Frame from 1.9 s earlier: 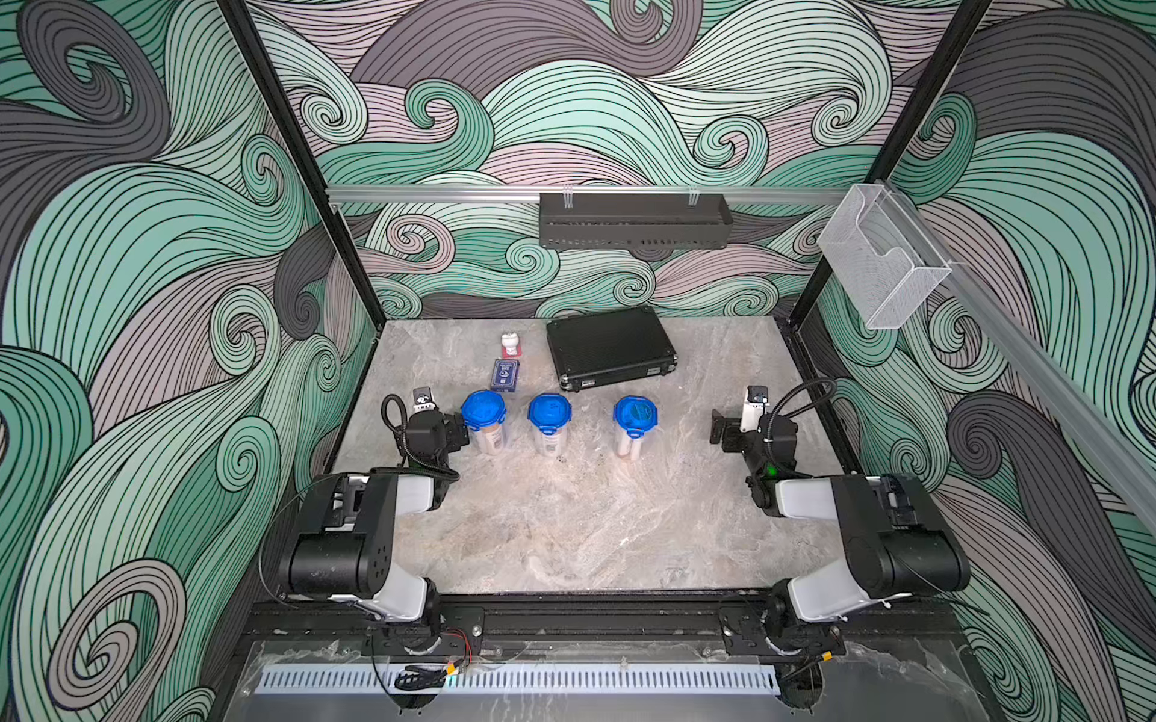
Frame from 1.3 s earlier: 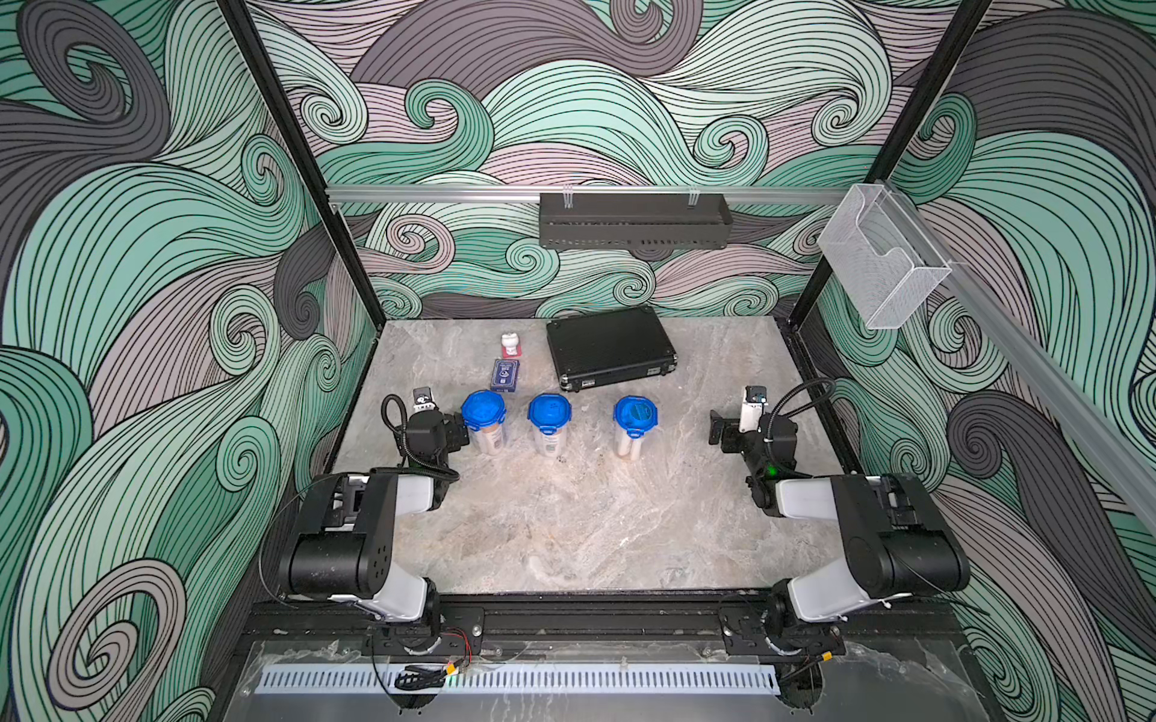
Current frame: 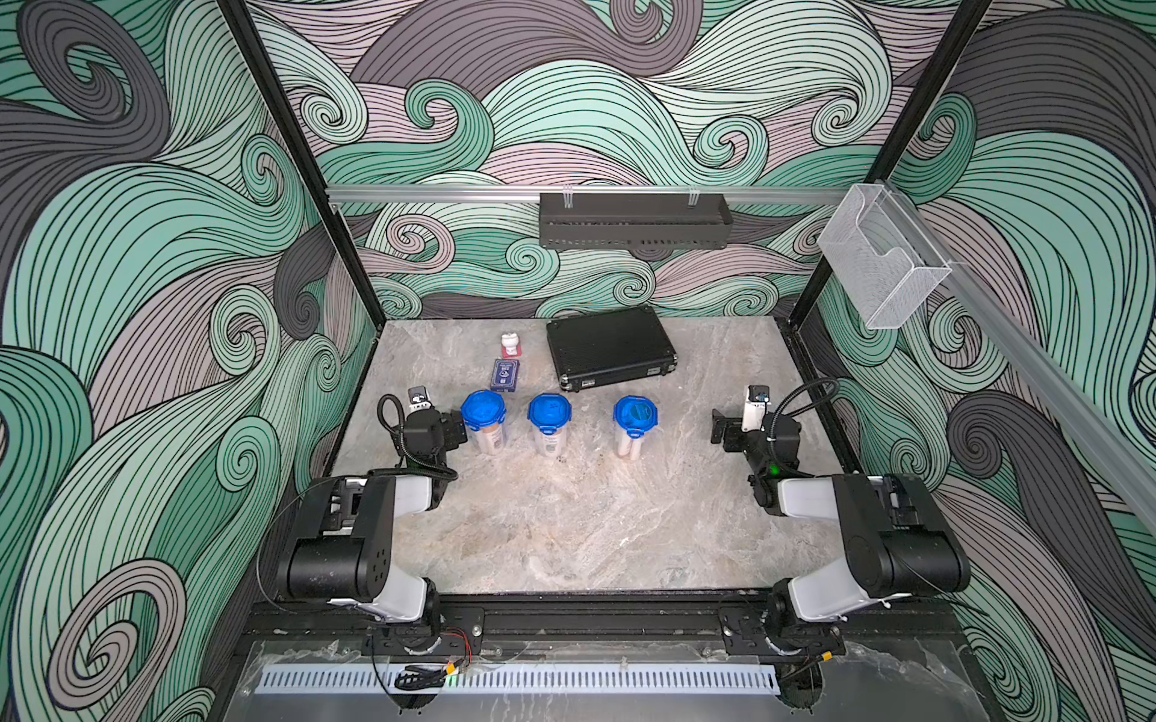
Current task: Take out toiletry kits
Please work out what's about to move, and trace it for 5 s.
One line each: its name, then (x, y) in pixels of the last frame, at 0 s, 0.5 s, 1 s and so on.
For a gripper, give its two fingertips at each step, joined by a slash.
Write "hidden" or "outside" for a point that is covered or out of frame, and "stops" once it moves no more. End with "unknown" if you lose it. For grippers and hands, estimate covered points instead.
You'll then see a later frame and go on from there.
robot's left gripper: (406, 424)/(450, 413) (385, 406)/(429, 388) (369, 413)/(412, 386) (383, 378)/(425, 348) (440, 397)/(478, 382) (536, 380)/(573, 385) (589, 376)/(633, 393) (609, 387)/(646, 414) (616, 393)/(646, 427) (623, 399)/(651, 431) (623, 402)/(650, 430)
robot's right gripper: (714, 412)/(757, 411) (714, 412)/(757, 411) (714, 412)/(757, 411) (714, 411)/(757, 411) (735, 367)/(781, 374) (721, 391)/(757, 401) (721, 424)/(760, 440) stops

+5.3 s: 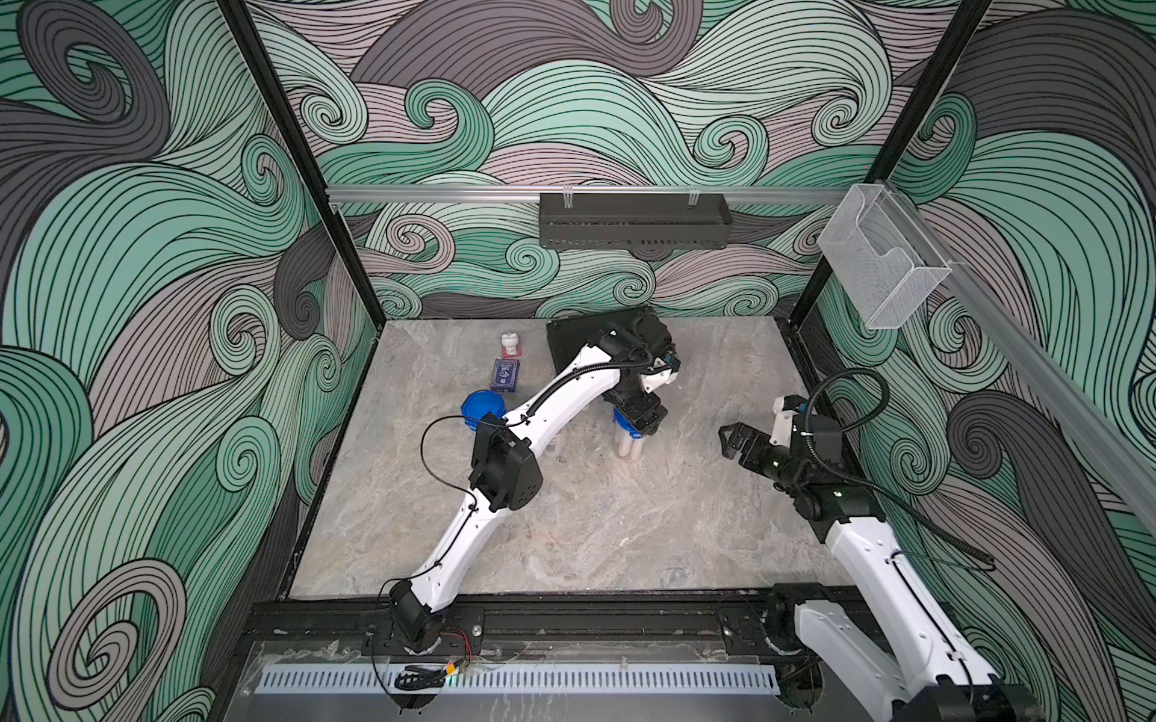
clear jar with blue lid: (632, 426) (630, 430) (627, 448) (627, 462) (628, 474) stops
robot's left gripper: (623, 403)/(651, 429) (622, 407)/(650, 433) (615, 423)/(648, 445) (627, 453)/(663, 477) (620, 456)/(654, 482) (616, 453)/(654, 485) (615, 449)/(652, 482) (619, 425)/(657, 458) (638, 457)/(639, 458) (658, 459)/(659, 459) (656, 471)/(657, 471)

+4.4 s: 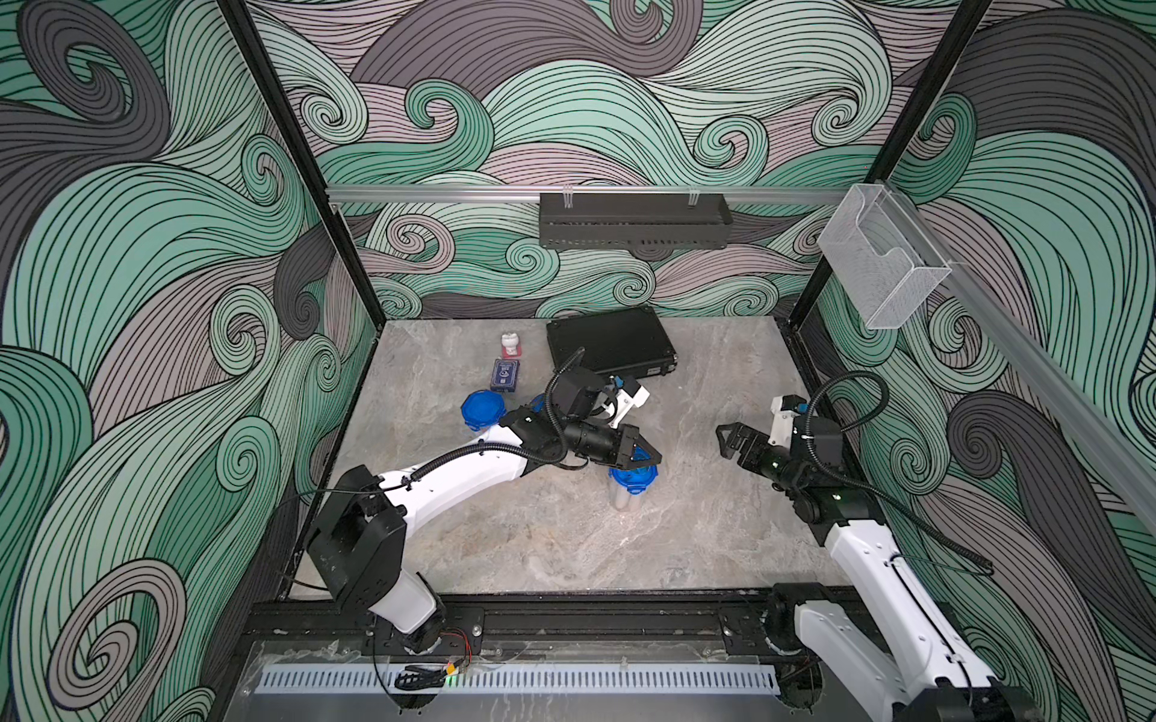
robot's right gripper: (717, 429)/(755, 445) (716, 431)/(754, 447) (716, 431)/(754, 447) (716, 431)/(754, 447) (716, 431)/(754, 447) (716, 431)/(754, 447) (716, 431)/(754, 447) (714, 431)/(751, 447) (691, 429)/(720, 436) (670, 464)/(681, 463) (643, 498)/(649, 489)

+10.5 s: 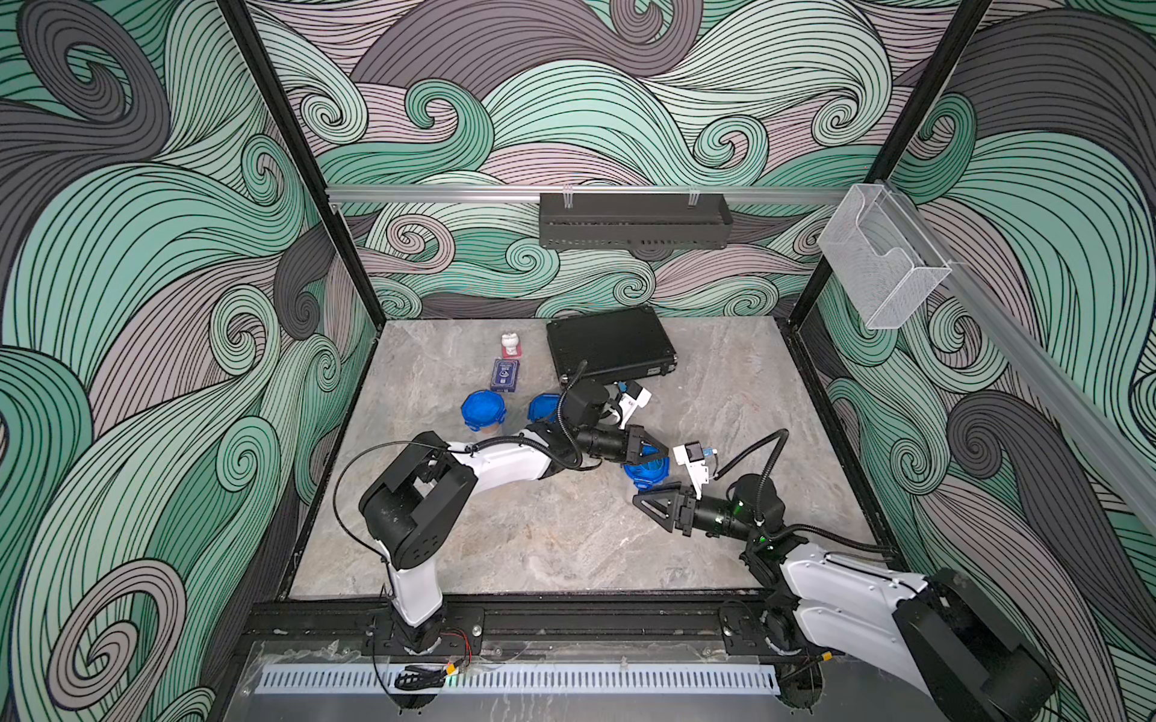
clear jar with blue lid: (643, 475) (645, 476) (650, 532) (656, 588) (656, 588) (655, 588) (649, 583) (643, 579) (645, 576) (641, 537) (628, 482)
robot's left gripper: (663, 457)/(664, 458) (664, 458)/(666, 458) (657, 480)/(659, 480) (635, 513)/(637, 513) (612, 464)/(619, 464) (563, 438)/(587, 438) (552, 438)/(577, 438) (549, 440)/(574, 440) (548, 441)/(574, 441) (546, 440)/(571, 440) (554, 414)/(592, 416)
robot's right gripper: (632, 499)/(637, 493) (633, 499)/(637, 494) (640, 496)/(640, 486) (642, 493)/(648, 475) (645, 520)/(671, 508) (642, 579)/(676, 549) (635, 589)/(666, 560) (619, 575)/(647, 553) (629, 586)/(658, 560) (629, 547)/(654, 526) (604, 484)/(626, 461)

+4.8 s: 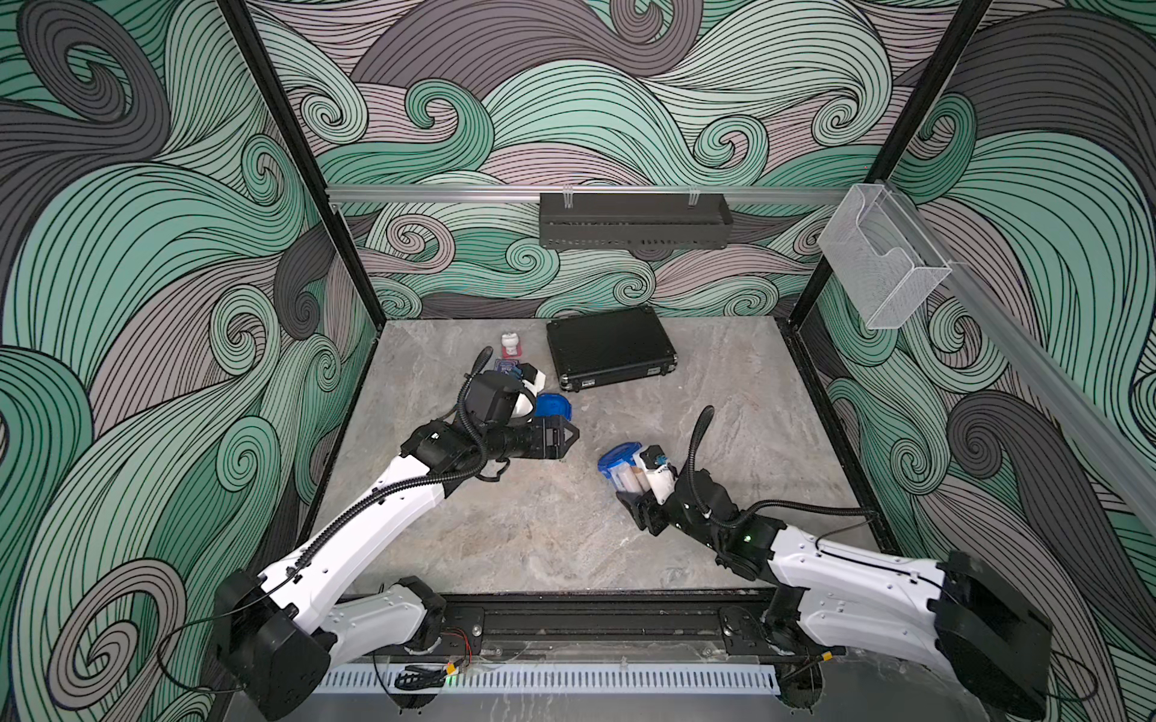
clear jar with blue lid: (632, 482) (622, 481) (612, 480) (610, 482) (620, 464) (618, 456) (618, 451) (618, 451) (618, 451) (620, 444) (627, 440)
robot's left gripper: (544, 433)/(576, 433) (558, 418)/(596, 422) (551, 447)/(586, 465) (569, 442)/(598, 473) (548, 432)/(583, 459) (538, 431)/(577, 455) (536, 434)/(574, 453) (584, 401)/(612, 411) (596, 397)/(614, 401) (594, 417)/(612, 420) (600, 438)/(619, 442)
robot's right gripper: (618, 495)/(642, 475) (600, 484)/(619, 458) (600, 497)/(615, 465) (598, 500)/(613, 466) (605, 475)/(627, 448) (608, 462)/(642, 436) (642, 470)/(677, 448) (643, 489)/(674, 475) (626, 474)/(657, 461) (640, 456)/(672, 449) (650, 441)/(681, 439)

